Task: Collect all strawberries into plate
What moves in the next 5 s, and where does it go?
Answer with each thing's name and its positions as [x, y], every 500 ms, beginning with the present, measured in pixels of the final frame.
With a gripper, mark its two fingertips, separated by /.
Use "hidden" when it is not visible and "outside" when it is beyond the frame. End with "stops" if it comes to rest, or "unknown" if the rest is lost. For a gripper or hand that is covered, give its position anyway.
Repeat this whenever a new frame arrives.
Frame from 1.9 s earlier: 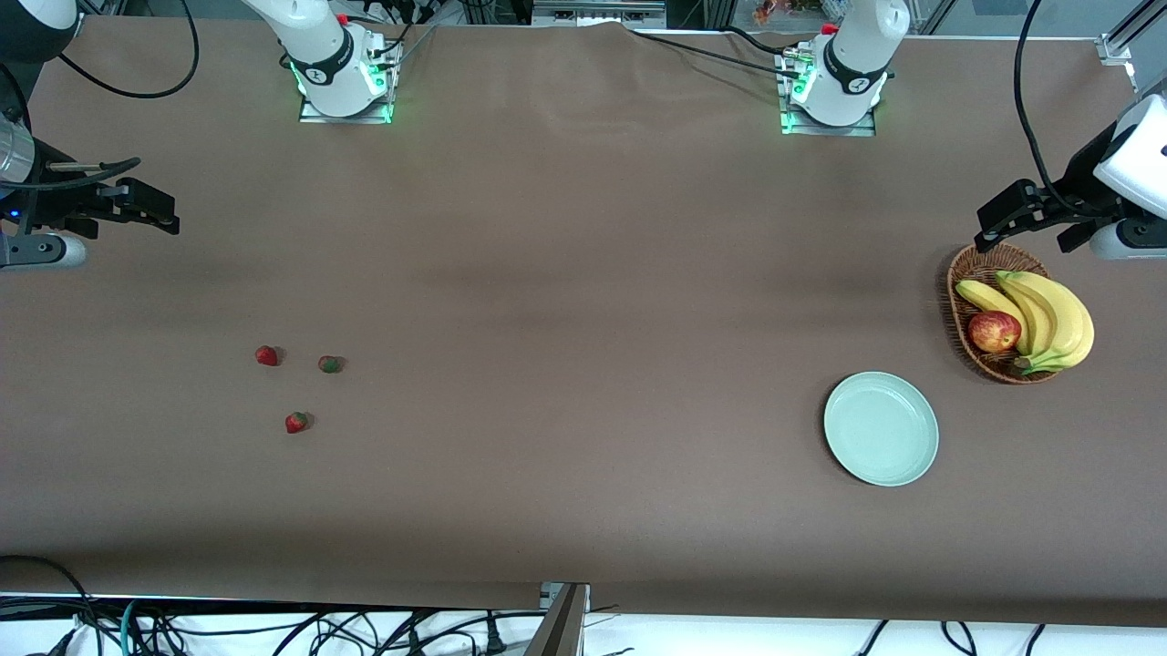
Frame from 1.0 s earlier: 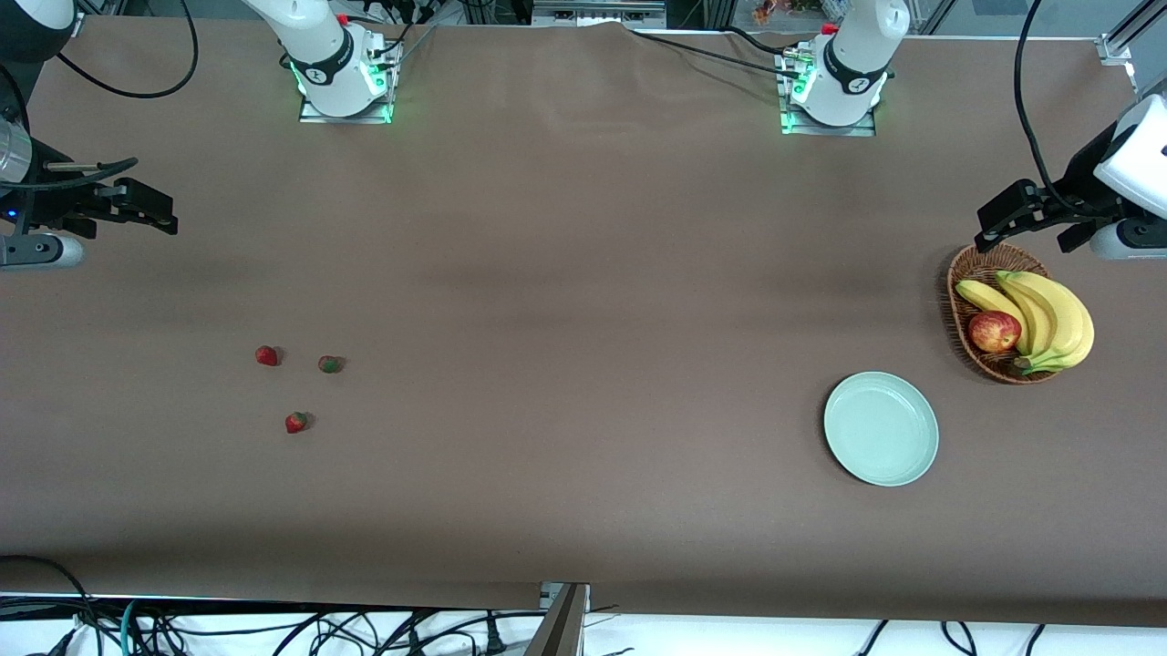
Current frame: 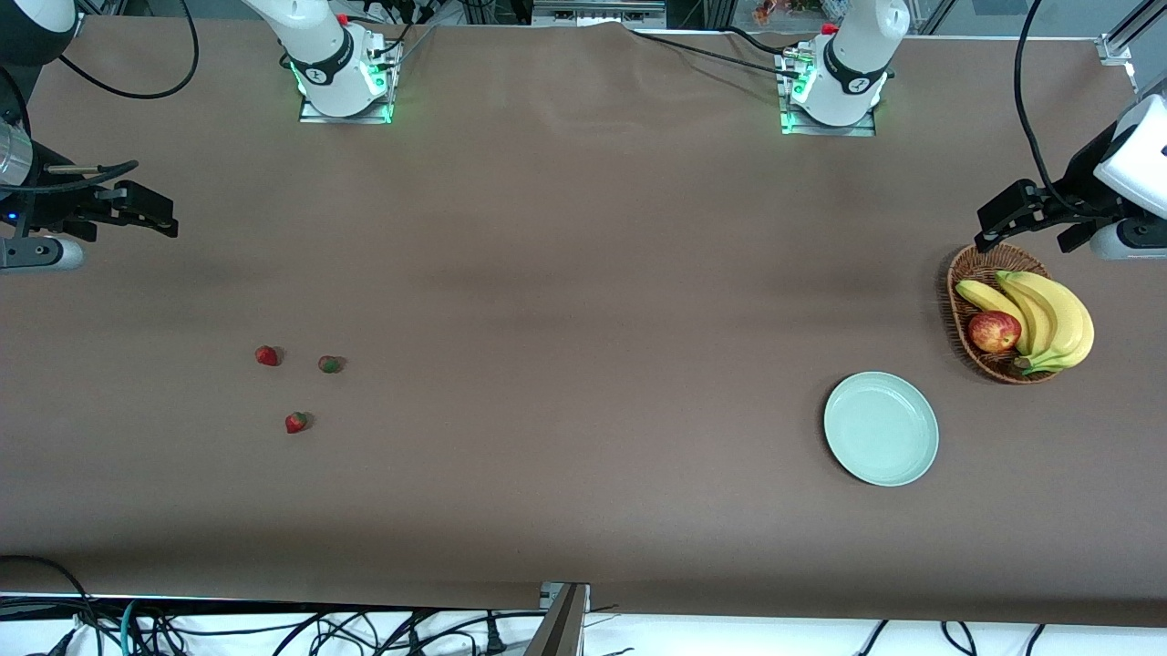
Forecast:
red strawberry: [295, 423] [295, 423] [295, 423] [295, 423] [295, 423] [295, 423] [303, 426] [315, 430] [413, 413] hidden hidden
robot's right gripper: [98, 235]/[171, 231] [127, 296]/[197, 292] [180, 360]/[242, 355] [232, 405]/[286, 401] [265, 421]/[314, 419] [273, 421]/[320, 419] [290, 420]/[316, 420] [294, 424]/[312, 423] [410, 418]/[428, 419] [547, 368]/[565, 370] [602, 348]/[621, 349]

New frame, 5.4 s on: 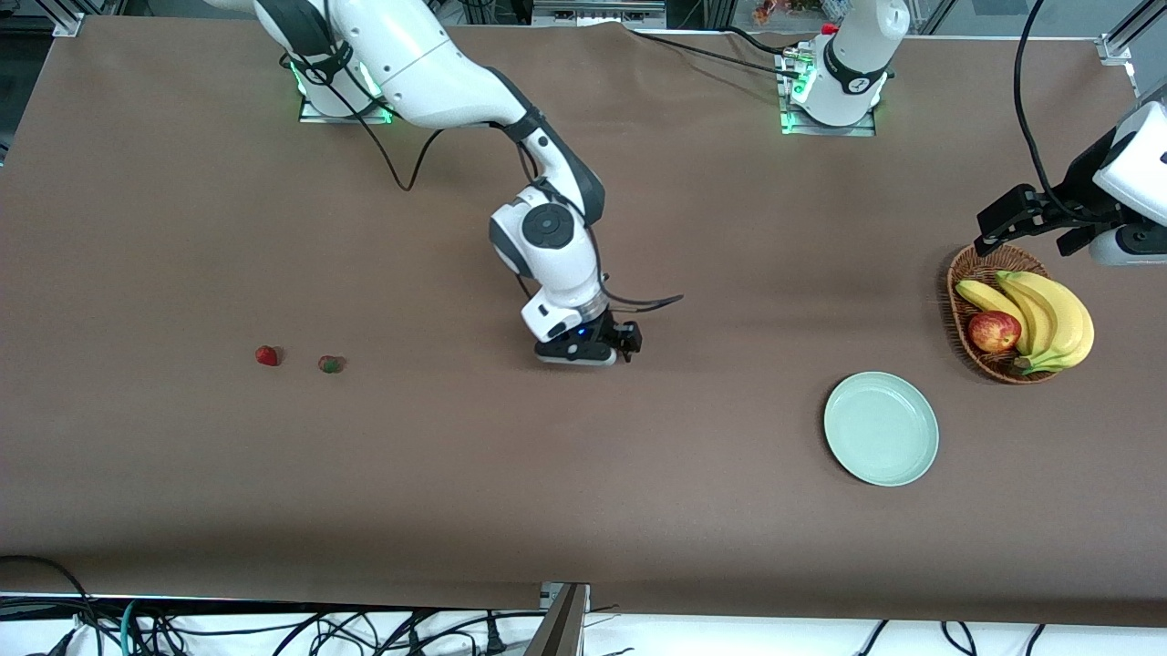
robot's left gripper: [979, 249]/[1055, 248] [984, 248]/[1061, 247] [926, 288]/[997, 290] [868, 319]/[934, 324] [847, 336]/[907, 340] [794, 333]/[852, 334] [656, 349]/[708, 341] [605, 368]/[650, 356] [584, 355]/[627, 341] stops
robot's right gripper: [583, 357]/[625, 360] [474, 396]/[526, 400] [363, 411]/[417, 409] [300, 390]/[353, 389] [299, 375]/[350, 374] [303, 362]/[352, 362] [294, 360]/[342, 362] [297, 361]/[343, 364] [298, 362]/[344, 365] [312, 364]/[335, 365] [316, 367]/[333, 368]

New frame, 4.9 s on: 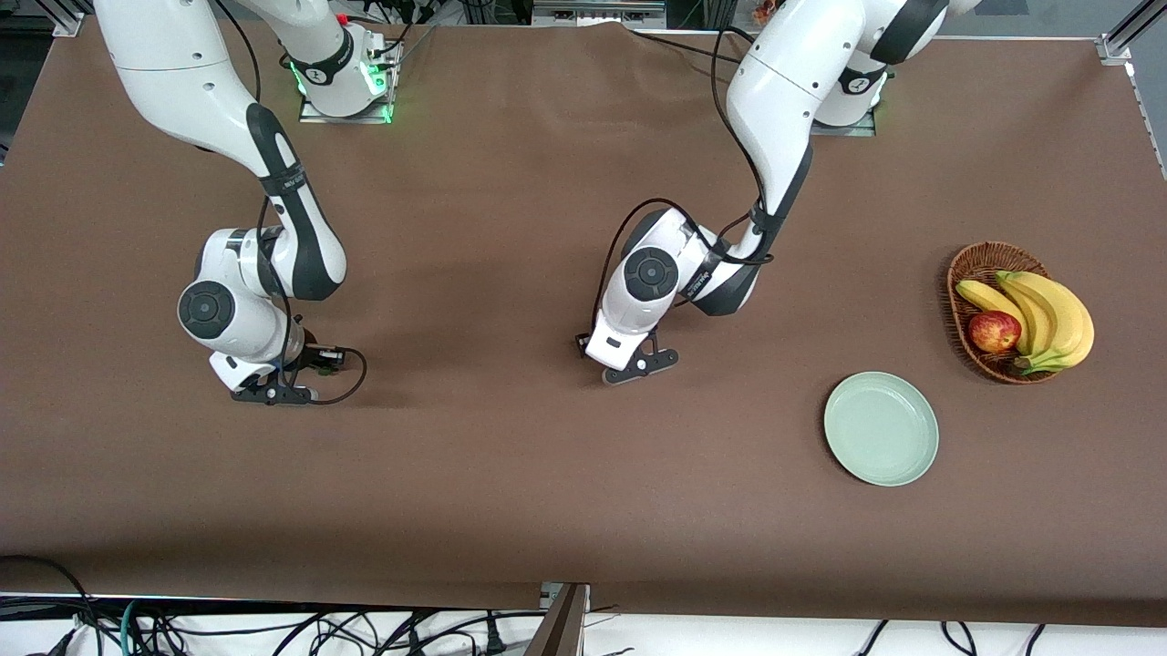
dark strawberry with green top: [330, 364] [342, 375] [395, 376] [482, 365] [542, 352] hidden hidden [638, 321] [638, 321] [638, 321] hidden
robot's left gripper: [590, 352]/[621, 343] [596, 351]/[613, 346] [601, 356]/[619, 352] [670, 386]/[689, 384] [817, 420]/[837, 424] [869, 430]/[888, 435] [861, 428]/[902, 440] [821, 427]/[867, 441] [725, 394]/[770, 391] [628, 342]/[673, 327] [615, 330]/[658, 316]
robot's right gripper: [316, 365]/[333, 366] [329, 379]/[346, 379] [395, 377]/[411, 379] [469, 364]/[486, 368] [565, 344]/[581, 350] [616, 329]/[632, 333] [612, 332]/[643, 341] [517, 365]/[567, 376] [358, 377]/[411, 378] [261, 373]/[315, 369] [240, 368]/[290, 359]

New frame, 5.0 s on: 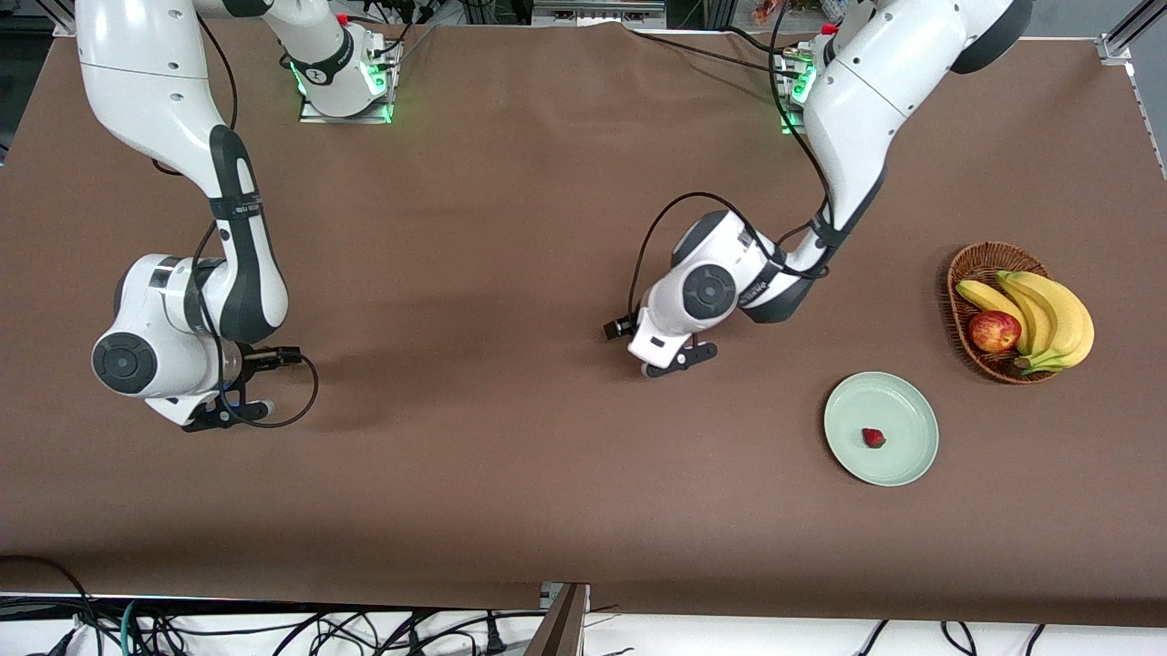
red strawberry: hidden hidden [268, 355] [269, 357] [271, 360] [367, 362] [485, 364] [581, 348] hidden hidden hidden
robot's left gripper: [616, 330]/[659, 316] [611, 322]/[647, 311] [640, 334]/[655, 330] [750, 387]/[768, 387] [832, 411]/[849, 416] [827, 417]/[866, 429] [817, 425]/[866, 441] [778, 415]/[827, 424] [721, 398]/[770, 396] [690, 384]/[738, 377] [634, 358]/[680, 344]
robot's right gripper: [240, 368]/[290, 359] [234, 363]/[282, 352] [237, 359]/[283, 349] [242, 359]/[279, 351] [255, 357]/[272, 354] [323, 385]/[339, 382] [465, 370]/[482, 372] [588, 341]/[604, 346] [608, 333]/[634, 340] [515, 370]/[567, 376] [324, 363]/[382, 358]

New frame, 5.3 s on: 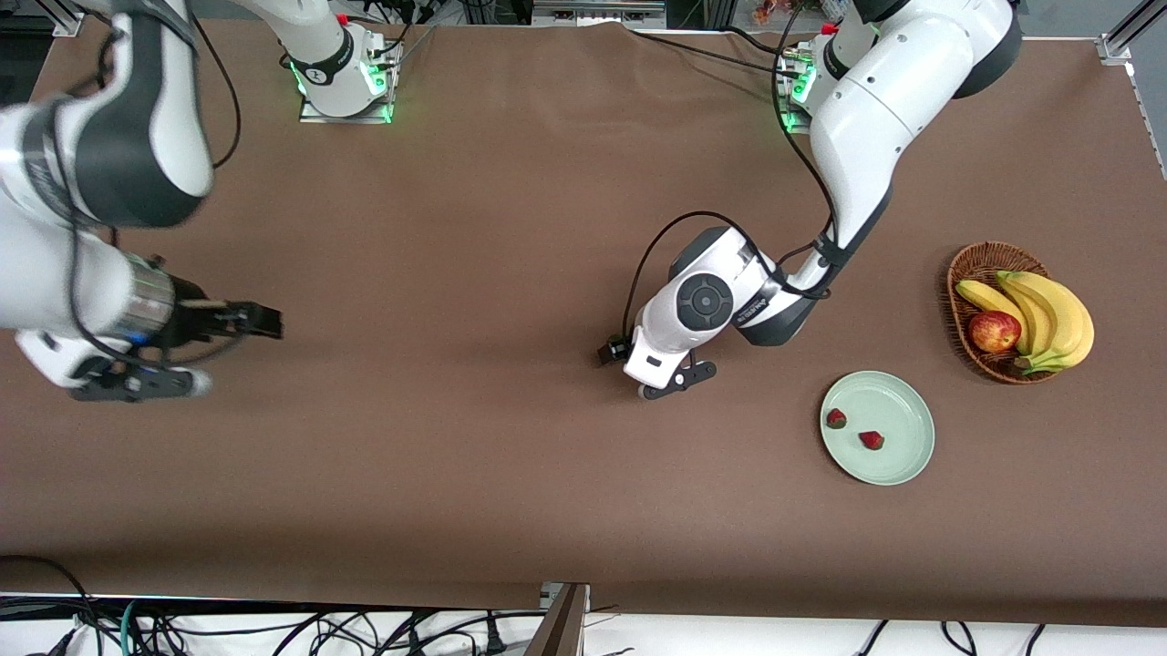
robot's left gripper: [611, 356]/[655, 340] [608, 354]/[644, 340] [613, 345]/[627, 340] [623, 353]/[637, 348] [712, 392]/[728, 390] [810, 414]/[825, 416] [869, 418]/[891, 423] [871, 413]/[920, 425] [884, 405]/[940, 421] [941, 314]/[1015, 332] [948, 243]/[1032, 261]
robot's right gripper: [214, 335]/[279, 332] [127, 262]/[203, 258] [85, 238]/[163, 236] [94, 240]/[171, 235] stops

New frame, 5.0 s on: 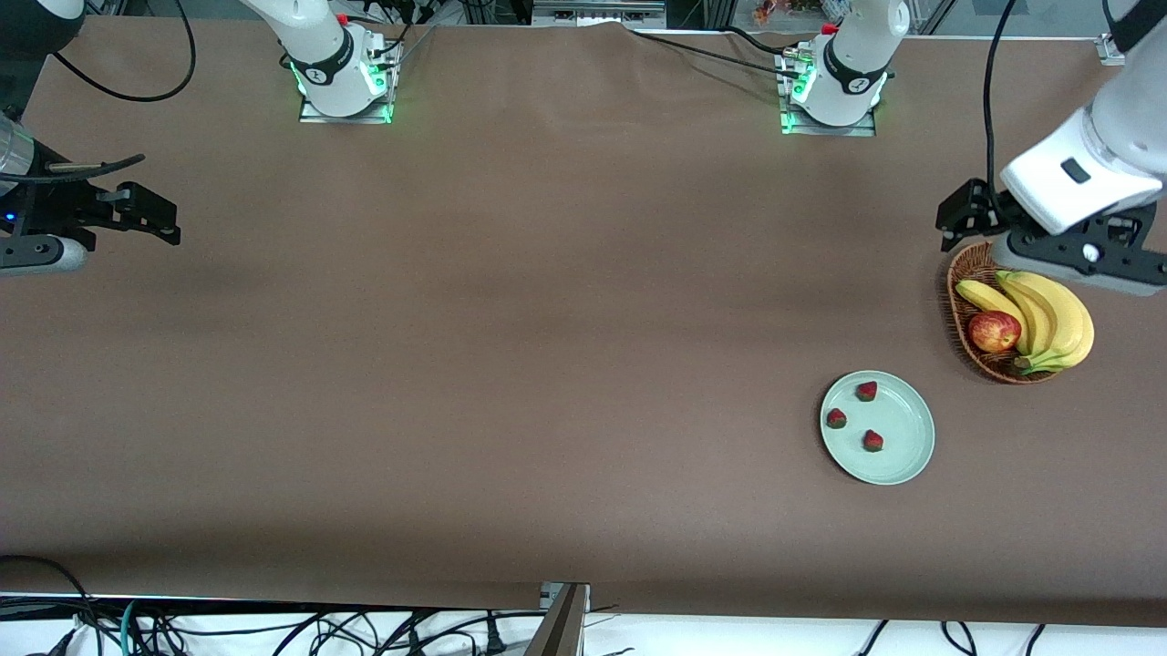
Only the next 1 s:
robot's left gripper: [948, 244]/[1032, 262] [981, 217]/[1063, 226] [973, 228]/[1048, 236]

